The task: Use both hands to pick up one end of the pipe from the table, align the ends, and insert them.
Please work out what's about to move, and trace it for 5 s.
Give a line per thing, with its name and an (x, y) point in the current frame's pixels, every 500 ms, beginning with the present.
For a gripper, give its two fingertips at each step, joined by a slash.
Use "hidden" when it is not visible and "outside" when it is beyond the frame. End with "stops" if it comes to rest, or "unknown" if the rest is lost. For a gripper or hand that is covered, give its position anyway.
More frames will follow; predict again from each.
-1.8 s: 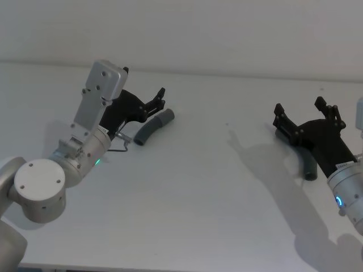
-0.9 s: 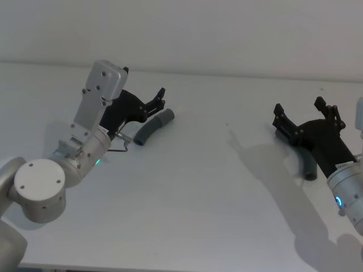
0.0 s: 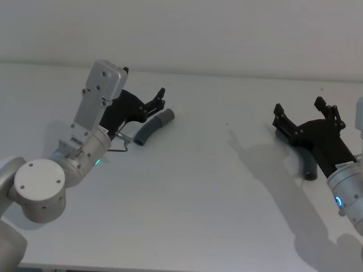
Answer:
robot's left gripper: (128, 70)/(163, 91) (128, 72)/(163, 93) (120, 79)/(153, 101) (111, 82)/(144, 105) (110, 83)/(142, 106) (123, 90)/(151, 116) (128, 100)/(153, 127) (138, 103)/(162, 129) (145, 109)/(171, 131) (145, 114)/(171, 134) (148, 113)/(171, 130)

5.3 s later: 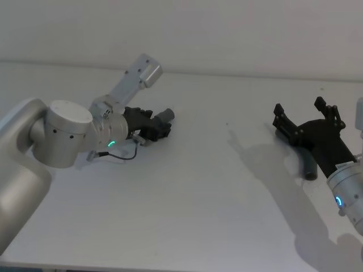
robot's right gripper: (277, 106)/(317, 98) (277, 106)/(317, 98) (277, 107)/(317, 98) (282, 116)/(321, 107) (283, 131)/(319, 122) (285, 136)/(319, 128) (283, 140)/(315, 133) (280, 146)/(312, 138) (281, 146)/(308, 139) (288, 145)/(301, 141) (292, 144)/(298, 143)

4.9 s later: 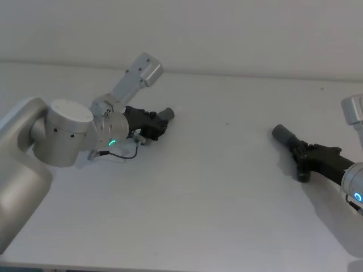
gray hose with white connector: (157, 123) (157, 120) (161, 107) (167, 92) (172, 95) (174, 103) (175, 110) (177, 117) (178, 121) (178, 126) (177, 128)
gray hose with socket end: (295, 150) (293, 147) (288, 131) (283, 118) (279, 120) (275, 134) (271, 155) (267, 169) (264, 167) (262, 163) (257, 164)
robot's left gripper: (156, 116)/(165, 123) (156, 116)/(165, 123) (160, 98)/(169, 107) (169, 83)/(176, 94) (179, 86)/(184, 98) (181, 95)/(183, 107) (182, 104)/(183, 117) (184, 110)/(184, 123) (186, 114)/(185, 128) (185, 120)/(184, 134) (184, 122)/(183, 136)
robot's right gripper: (292, 144)/(298, 143) (290, 143)/(296, 141) (284, 124)/(290, 122) (279, 112)/(285, 108) (273, 115)/(277, 110) (270, 130)/(272, 124) (267, 155)/(267, 148) (261, 170)/(261, 161) (260, 165)/(261, 157) (257, 161)/(258, 154) (252, 163)/(254, 155)

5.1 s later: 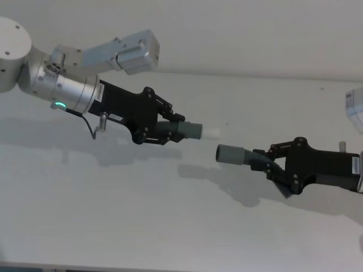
gray hose with white connector: (177, 129) (175, 132) (174, 134) (175, 135) (175, 137) (176, 137) (178, 139) (179, 140) (179, 139) (181, 137) (182, 134)
gray hose with socket end: (256, 164) (257, 161) (260, 160) (262, 160) (265, 157) (264, 155) (263, 155) (260, 156) (257, 156) (256, 155) (254, 154)
robot's left gripper: (183, 122)/(182, 136) (181, 127)/(180, 141) (180, 129)/(179, 143) (181, 130)/(180, 144) (181, 131)/(180, 145) (181, 131)/(180, 145) (185, 133)/(183, 147) (185, 134)/(184, 148) (186, 134)/(185, 148) (188, 132)/(186, 146) (190, 128)/(188, 142)
robot's right gripper: (251, 162)/(253, 155) (251, 159)/(253, 152) (254, 158)/(256, 151) (256, 159)/(258, 152) (259, 155)/(261, 148) (260, 153)/(261, 146) (257, 154)/(259, 147) (253, 155)/(255, 148) (250, 156)/(251, 149) (248, 156)/(249, 149) (248, 152)/(250, 145)

